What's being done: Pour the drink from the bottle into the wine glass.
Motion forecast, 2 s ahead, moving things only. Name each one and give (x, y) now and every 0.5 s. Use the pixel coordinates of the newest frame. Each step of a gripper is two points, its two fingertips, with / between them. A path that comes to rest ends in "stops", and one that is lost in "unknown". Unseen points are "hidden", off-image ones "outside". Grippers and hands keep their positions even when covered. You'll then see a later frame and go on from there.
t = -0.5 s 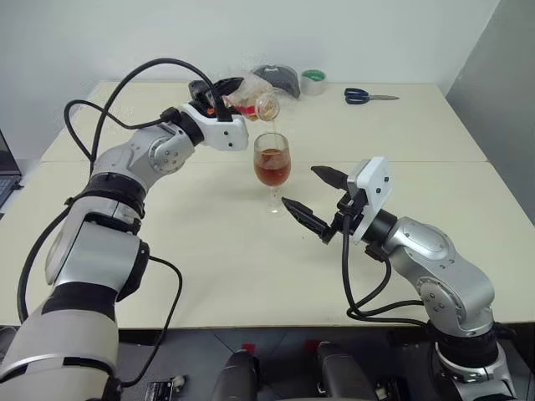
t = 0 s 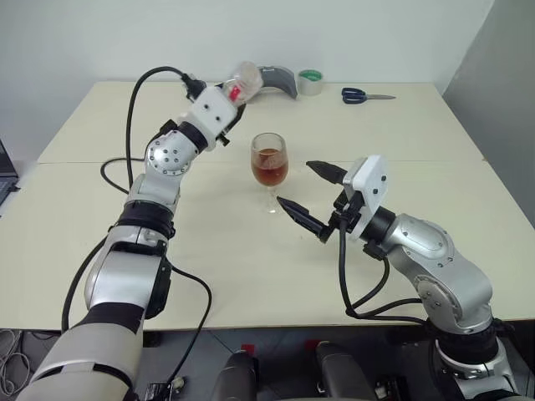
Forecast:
clear plastic drink bottle: (232, 93) (170, 153) (157, 168) stops
left gripper: (220, 85)/(246, 103) (151, 155)/(181, 154) (135, 170)/(171, 170) (119, 176)/(178, 176) (115, 186)/(175, 186)
right gripper: (277, 196)/(306, 163) (262, 211)/(287, 174) (249, 207)/(273, 170) (257, 209)/(282, 175) (290, 217)/(318, 193)

